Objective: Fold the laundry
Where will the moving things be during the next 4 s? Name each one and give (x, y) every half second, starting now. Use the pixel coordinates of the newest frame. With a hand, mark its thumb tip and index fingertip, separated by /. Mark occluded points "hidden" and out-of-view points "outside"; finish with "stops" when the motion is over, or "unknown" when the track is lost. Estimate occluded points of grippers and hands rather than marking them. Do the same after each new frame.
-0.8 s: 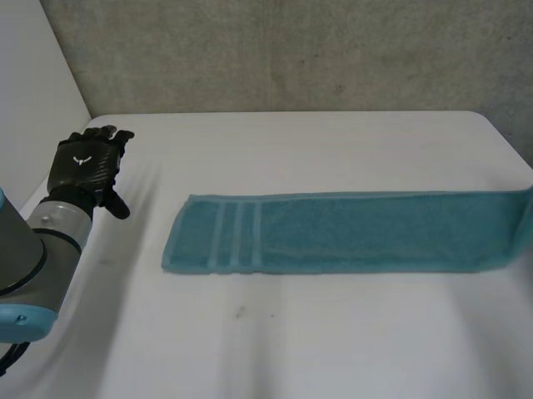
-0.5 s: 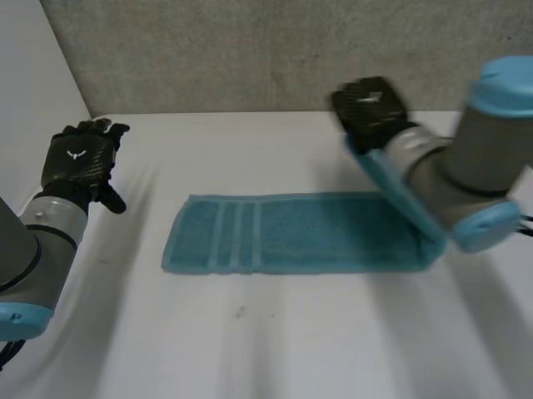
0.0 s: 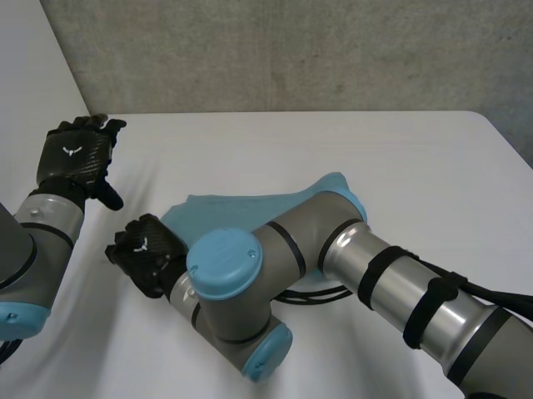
teal towel: (265, 238) (265, 238) (265, 238) (265, 238) (266, 238) (264, 241) (254, 250) (248, 255) (245, 254)
left robot hand: (119, 206)/(124, 124) (182, 212)/(201, 130) (217, 227)/(239, 146) (205, 222)/(224, 138) (201, 228)/(218, 144) (189, 219)/(202, 133) (177, 198)/(183, 109) (194, 219)/(197, 135) (217, 283)/(221, 209)
right robot hand: (133, 273)/(111, 254) (309, 236)/(283, 165) (370, 264)/(355, 223) (378, 227)/(369, 202) (363, 274)/(353, 238) (321, 243)/(310, 222) (256, 220)/(233, 175) (276, 234)/(251, 162) (286, 261)/(269, 202)

